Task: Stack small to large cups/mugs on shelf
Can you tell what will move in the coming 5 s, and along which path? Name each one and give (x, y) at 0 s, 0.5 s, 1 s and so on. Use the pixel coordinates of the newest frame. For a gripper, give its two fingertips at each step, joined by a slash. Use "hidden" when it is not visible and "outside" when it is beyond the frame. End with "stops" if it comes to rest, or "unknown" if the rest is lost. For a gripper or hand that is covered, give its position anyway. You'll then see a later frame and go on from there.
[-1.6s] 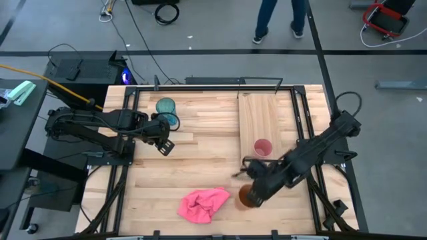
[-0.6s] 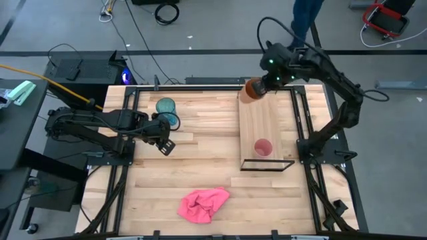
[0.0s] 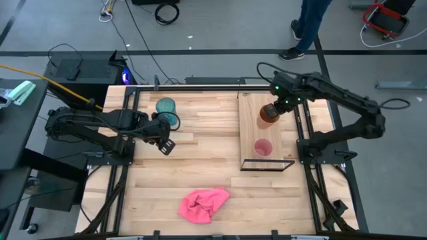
orange cup: (268, 117) (266, 120) (263, 124) stops
robot's left gripper: (166, 139)/(168, 141) (167, 139)/(169, 141) (167, 139)/(169, 141) (167, 139)/(169, 141) (167, 139)/(169, 141) (167, 139)/(169, 141) (167, 139)/(169, 141) (167, 139)/(169, 141) (167, 137)/(169, 138) (173, 118)/(175, 119) (150, 103)/(153, 103)
robot's right gripper: (275, 111)/(275, 111) (270, 117)/(270, 117) (270, 118)/(270, 118) (269, 119)/(269, 119) (268, 119)/(269, 119) (266, 120)/(268, 119) (265, 121)/(267, 120) (265, 121)/(268, 119) (269, 121)/(273, 119) (270, 111)/(274, 109) (265, 109)/(269, 107)

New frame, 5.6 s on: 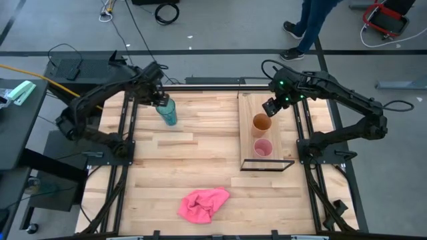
teal translucent cup: (167, 111) (167, 111) (173, 111) (186, 105) (200, 99) (212, 97) (221, 111) stops
robot's left gripper: (152, 105)/(158, 106) (158, 106)/(163, 108) (164, 106)/(164, 106) (177, 92)/(177, 92) (194, 85)/(195, 85) (206, 92)/(206, 92) (216, 104)/(216, 104) stops
robot's right gripper: (265, 109)/(269, 107) (265, 109)/(269, 107) (265, 109)/(269, 107) (269, 111)/(273, 108) (273, 107)/(277, 104) (273, 104)/(278, 102) (274, 98)/(279, 96) (269, 96)/(273, 94) stops

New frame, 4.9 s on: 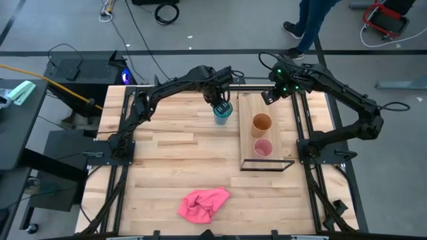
robot's left gripper: (216, 104)/(217, 106) (214, 102)/(217, 105) (209, 100)/(214, 104) (198, 91)/(203, 95) (184, 97)/(187, 100) (177, 97)/(180, 99) (171, 103)/(173, 104) (174, 104)/(176, 105) (176, 104)/(178, 105) stops
robot's right gripper: (267, 96)/(271, 94) (267, 96)/(271, 94) (257, 91)/(261, 89) (244, 92)/(247, 90) (230, 93)/(234, 90) (228, 101)/(231, 98) (228, 100)/(231, 98) (227, 104)/(230, 102) (227, 106)/(230, 103) (228, 103)/(230, 102) (227, 107)/(228, 106)

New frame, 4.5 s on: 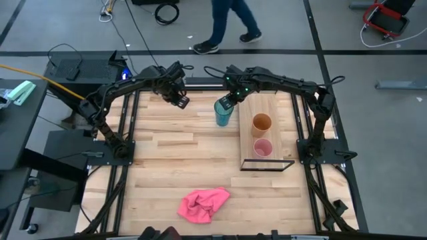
teal translucent cup: (223, 112) (225, 114) (225, 115) (225, 116) (225, 116) (225, 116) (225, 114) (239, 94) (252, 84) (259, 98) (260, 102)
robot's right gripper: (228, 103)/(230, 102) (227, 107)/(228, 106) (228, 112)/(231, 111) (228, 112)/(230, 110) (224, 108)/(228, 106) (228, 108)/(232, 106) (230, 106)/(230, 105) (235, 83)/(235, 83) (266, 72)/(266, 72) (267, 91)/(268, 90) (266, 94)/(266, 93)

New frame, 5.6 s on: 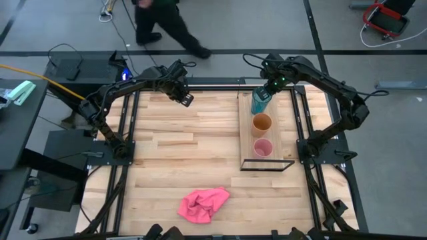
robot's left gripper: (184, 100)/(185, 100) (184, 100)/(185, 100) (184, 100)/(185, 100) (184, 100)/(185, 101) (184, 100)/(185, 101) (189, 101)/(190, 102) (205, 81)/(206, 81) (195, 95)/(195, 96) (165, 84)/(165, 86) (140, 89)/(140, 90) (119, 96)/(118, 98)
robot's right gripper: (266, 93)/(267, 92) (265, 93)/(267, 92) (265, 93)/(266, 93) (264, 94)/(267, 92) (264, 90)/(268, 88) (272, 86)/(277, 84) (290, 90)/(292, 87) (312, 95)/(312, 91) (362, 79)/(358, 74) (360, 85)/(357, 80) (342, 93)/(338, 88)

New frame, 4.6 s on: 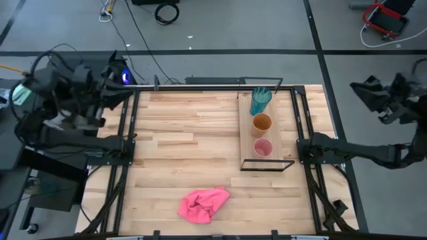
robot's left gripper: (135, 89)/(134, 91) (117, 99)/(116, 100) (114, 105)/(114, 107) (124, 109)/(124, 110) (139, 113)/(139, 114) (149, 116)/(148, 117) (154, 116)/(154, 118) (159, 123)/(159, 124) (158, 121)/(158, 122) (160, 121)/(160, 122) (162, 123)/(162, 124)
robot's right gripper: (353, 88)/(350, 84) (339, 95)/(335, 91) (340, 101)/(335, 96) (327, 101)/(323, 97) (310, 105)/(306, 101) (290, 103)/(289, 100) (282, 104)/(281, 102) (270, 113)/(271, 111) (269, 115)/(270, 113) (269, 115)/(270, 113) (277, 101)/(280, 100)

